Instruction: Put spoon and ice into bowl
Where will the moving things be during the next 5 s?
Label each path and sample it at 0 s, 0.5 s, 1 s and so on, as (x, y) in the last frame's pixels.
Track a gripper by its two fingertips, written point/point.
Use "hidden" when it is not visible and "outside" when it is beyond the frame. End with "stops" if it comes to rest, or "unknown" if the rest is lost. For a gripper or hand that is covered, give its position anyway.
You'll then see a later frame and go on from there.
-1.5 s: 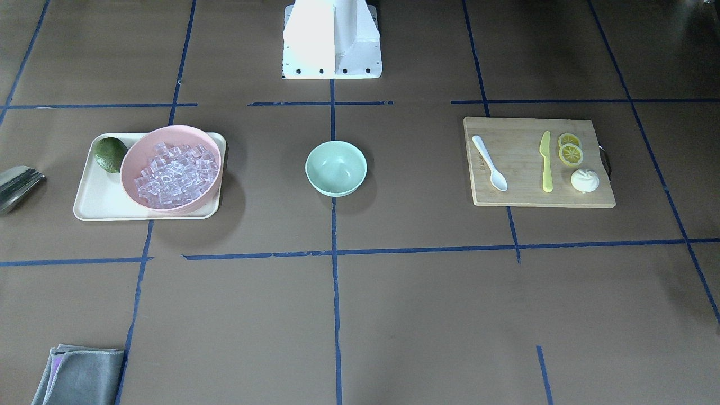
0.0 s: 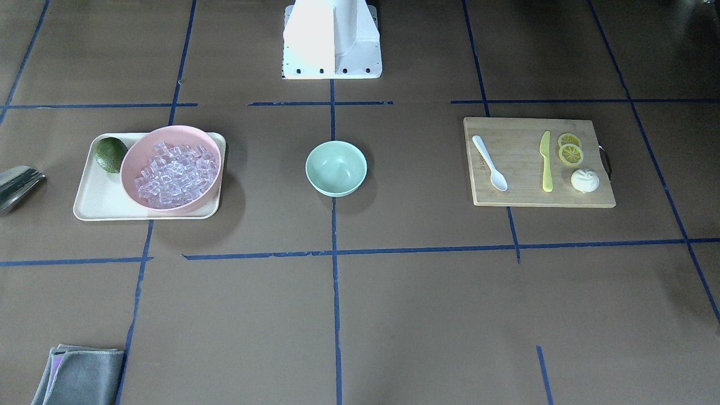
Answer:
white plastic spoon: (491, 165) (491, 165) (491, 165) (491, 165) (491, 165) (491, 166) (492, 167) (493, 167) (478, 167) (456, 166) (404, 161)
robot's left gripper: outside (695, 144)/(651, 133) (607, 140)/(566, 140) (541, 141)/(504, 145) (518, 153)/(481, 157) (509, 158)/(476, 162) (502, 158)/(476, 161) (492, 160)/(483, 161) (487, 158)/(480, 159) (460, 159)/(452, 158) (412, 154)/(405, 150)

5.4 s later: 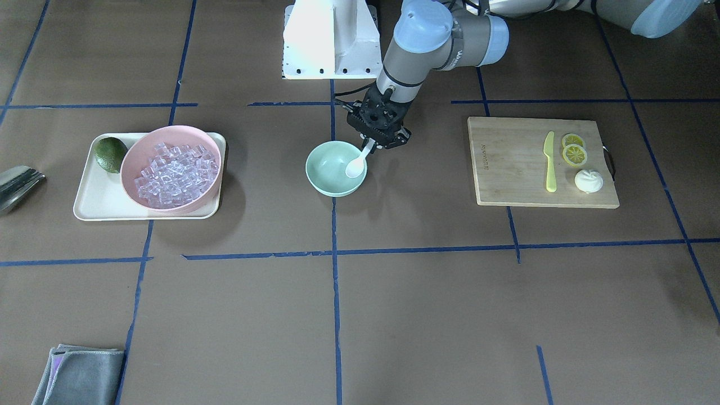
white plastic spoon: (361, 158) (354, 159) (347, 161) (341, 162) stops
robot's left gripper: (371, 154)/(364, 150) (350, 152)/(342, 147) (361, 153)/(332, 135) (409, 171)/(372, 155) (531, 191)/(490, 176) (674, 173)/(630, 162) outside/(706, 133) outside outside outside outside
robot's right gripper: outside outside outside outside outside outside outside (77, 159)/(22, 170) (142, 161)/(91, 165) (183, 166)/(140, 161) (192, 174)/(160, 164)

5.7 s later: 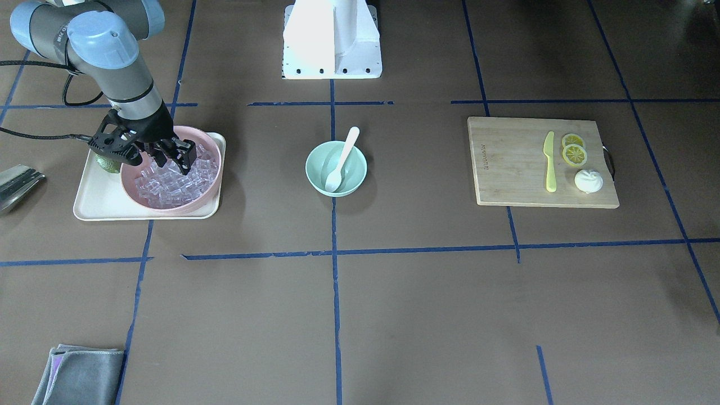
clear ice cube: (186, 168) (200, 161) (214, 155) (242, 154) (283, 157) (325, 161) (338, 175) (340, 187) stops
robot's right gripper: (186, 176)/(163, 168) (181, 173)/(170, 169) (198, 164)/(187, 163) (259, 152)/(247, 153) (314, 161)/(303, 162) (340, 167)/(330, 167) (347, 168)/(330, 168) (356, 169)/(315, 169) (305, 208)/(258, 208) (142, 251)/(83, 260) outside

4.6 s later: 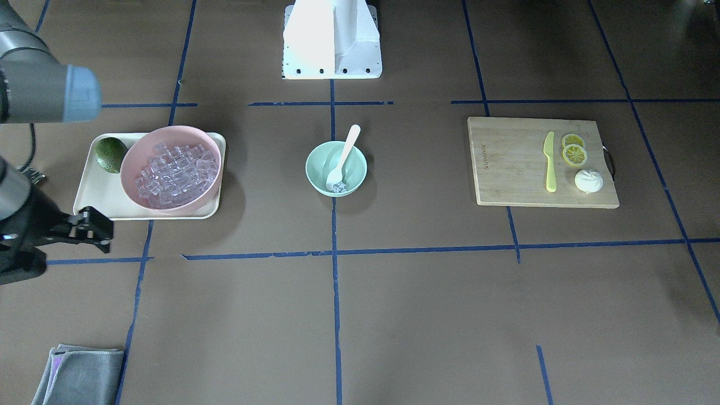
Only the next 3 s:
robot's right gripper: (113, 252)/(52, 263) outside outside outside stops

